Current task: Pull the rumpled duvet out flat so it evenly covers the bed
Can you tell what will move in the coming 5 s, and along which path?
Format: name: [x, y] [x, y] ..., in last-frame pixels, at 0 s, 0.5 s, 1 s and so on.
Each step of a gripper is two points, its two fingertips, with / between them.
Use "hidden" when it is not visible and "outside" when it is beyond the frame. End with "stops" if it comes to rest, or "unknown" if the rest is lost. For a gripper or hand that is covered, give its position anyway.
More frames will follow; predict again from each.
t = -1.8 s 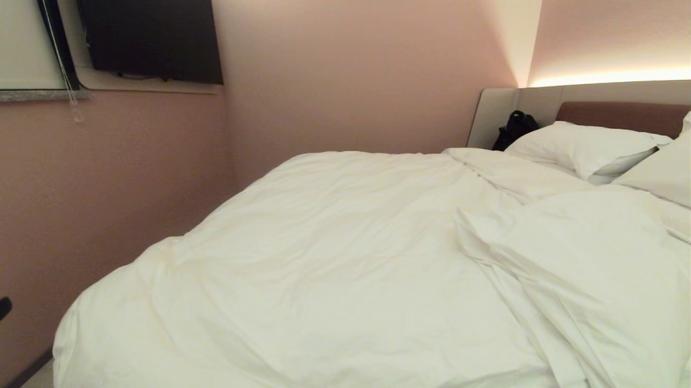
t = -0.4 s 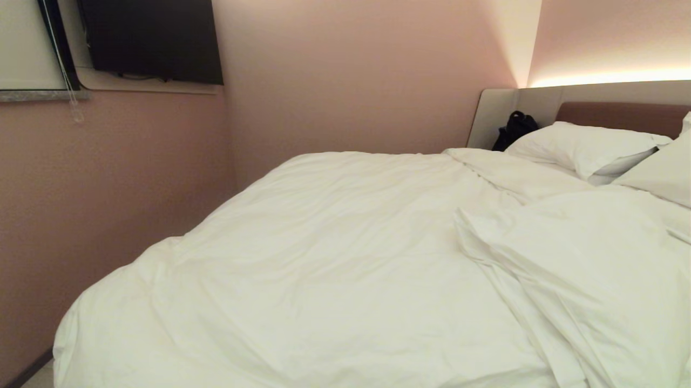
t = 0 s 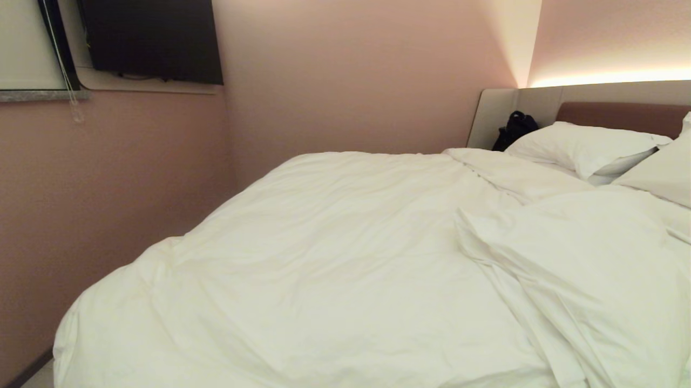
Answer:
white duvet: [380, 278] [380, 278] [380, 278] [380, 278] [376, 276] [374, 275] [391, 275] [413, 275] [435, 275] stops

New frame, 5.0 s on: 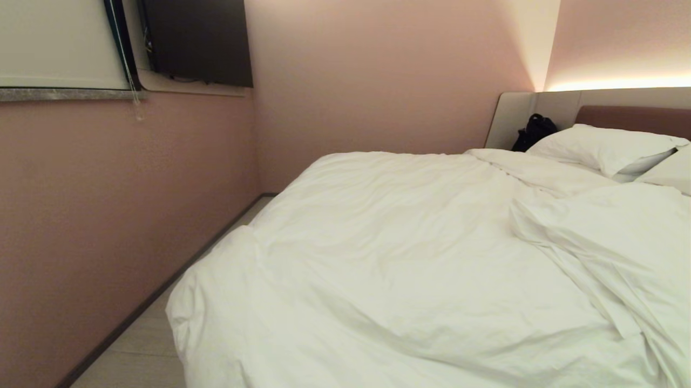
robot's left gripper: outside outside [101, 342]/[103, 342] [185, 319]/[187, 319] [189, 330]/[190, 331] [172, 338]/[196, 348] [175, 348]/[205, 371] [194, 339]/[225, 367] [200, 339]/[230, 367] [215, 350]/[216, 351] [211, 354]/[212, 355]

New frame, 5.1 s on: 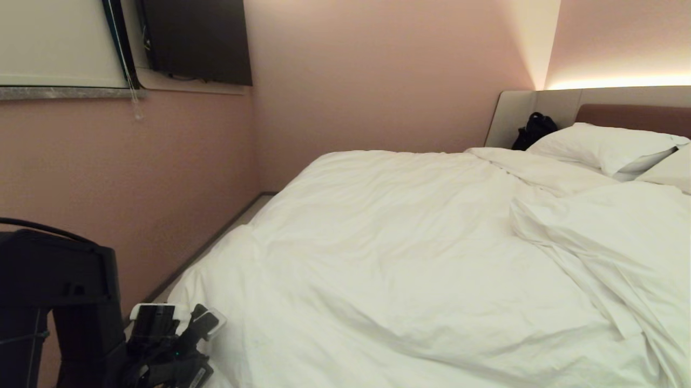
robot's left gripper: [209, 354]/[210, 355] [176, 380]/[177, 381] [161, 374]/[162, 375] [157, 322]/[158, 322] [81, 279]/[83, 278] [43, 248]/[45, 247] [83, 184]/[85, 184] [14, 160]/[17, 160] outside outside outside

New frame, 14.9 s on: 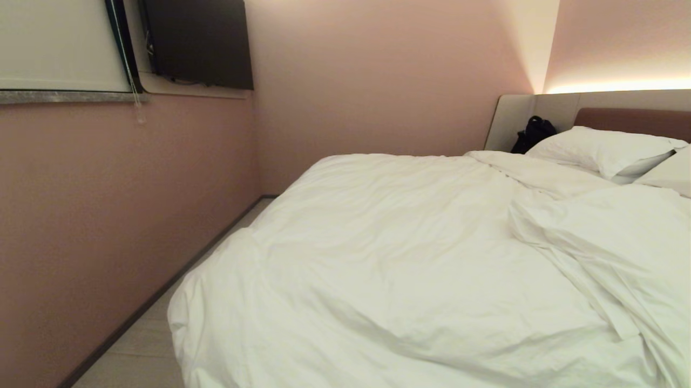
robot's left gripper: outside outside outside [149, 350]/[150, 349] [138, 326]/[140, 325] [102, 342]/[103, 341] [104, 349]/[105, 349] [137, 347]/[138, 347] [151, 336]/[152, 336] [171, 332]/[172, 332] [186, 334]/[187, 334]

